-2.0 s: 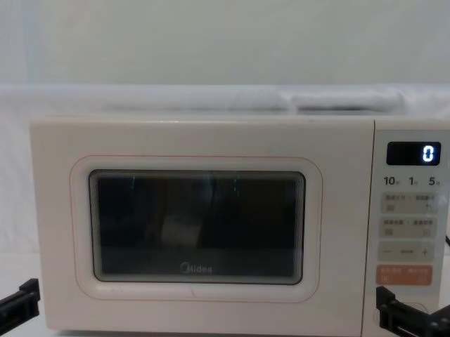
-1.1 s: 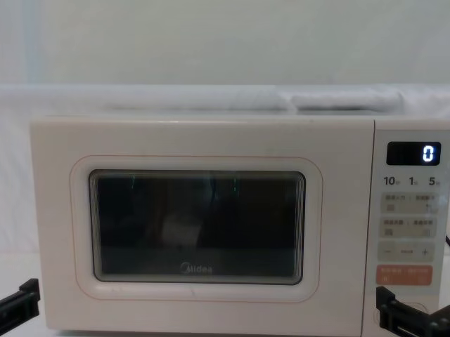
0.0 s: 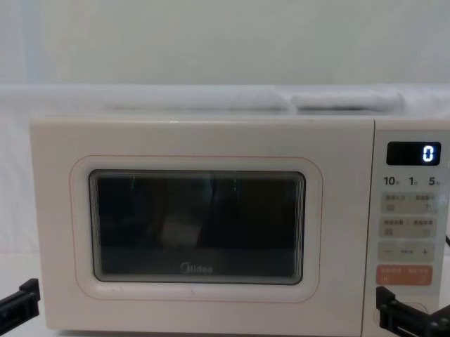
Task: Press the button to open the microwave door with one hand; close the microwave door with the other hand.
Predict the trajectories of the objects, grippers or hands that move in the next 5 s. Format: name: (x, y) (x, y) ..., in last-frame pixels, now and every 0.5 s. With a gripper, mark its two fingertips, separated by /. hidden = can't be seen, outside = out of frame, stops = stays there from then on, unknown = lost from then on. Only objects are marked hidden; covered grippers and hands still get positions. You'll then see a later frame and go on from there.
right gripper: (381, 295)/(449, 282) (385, 293)/(449, 280) (404, 291)/(438, 284) (416, 290)/(430, 287) (419, 289)/(429, 287) (419, 294)/(427, 292) (415, 305)/(424, 303) (411, 316)/(420, 315) (400, 317)/(408, 317) (395, 317)/(403, 316) (397, 316)/(404, 315)

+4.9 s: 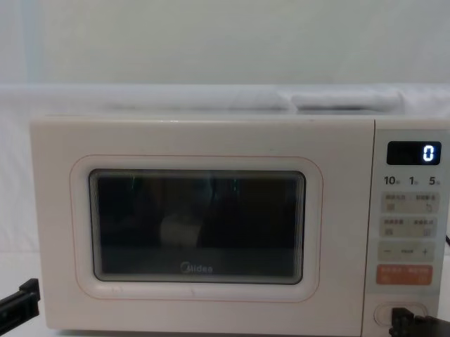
microwave door with dark window: (204, 225) (205, 225) (203, 226) (203, 227) (190, 231) (99, 235) (30, 234) stops
right gripper: (396, 315)/(404, 315) (398, 316)/(406, 315) (394, 313)/(402, 312) (389, 311)/(398, 310) (389, 310)/(398, 309) (400, 311)/(408, 310) (415, 309)/(427, 307) (428, 304)/(445, 301) (431, 306)/(449, 302) (420, 308)/(449, 302) (420, 308)/(449, 302)

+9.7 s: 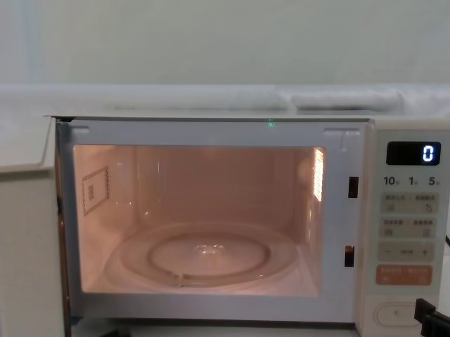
microwave door with dark window: (30, 231) (30, 231) (30, 231) (30, 231) (30, 231) (162, 235) (193, 234) (199, 233) (205, 232) (210, 231) (209, 229)
left gripper: outside outside outside outside outside (80, 160)/(88, 163) (133, 152)/(141, 155) (157, 151)/(165, 154) (173, 151)/(181, 154) (188, 151)/(196, 153) (195, 150)/(201, 153)

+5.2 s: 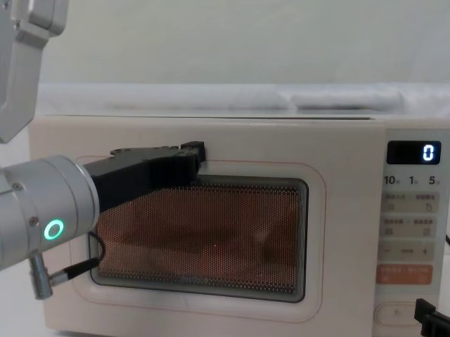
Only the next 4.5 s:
left gripper: (196, 149)/(202, 152) (201, 150)/(208, 153) (203, 150)/(210, 153) (202, 150)/(209, 152) (188, 156)/(196, 158) (168, 166)/(177, 168) (147, 176)/(158, 178) (89, 218)/(125, 223) (36, 265)/(103, 272) (14, 291)/(88, 300)

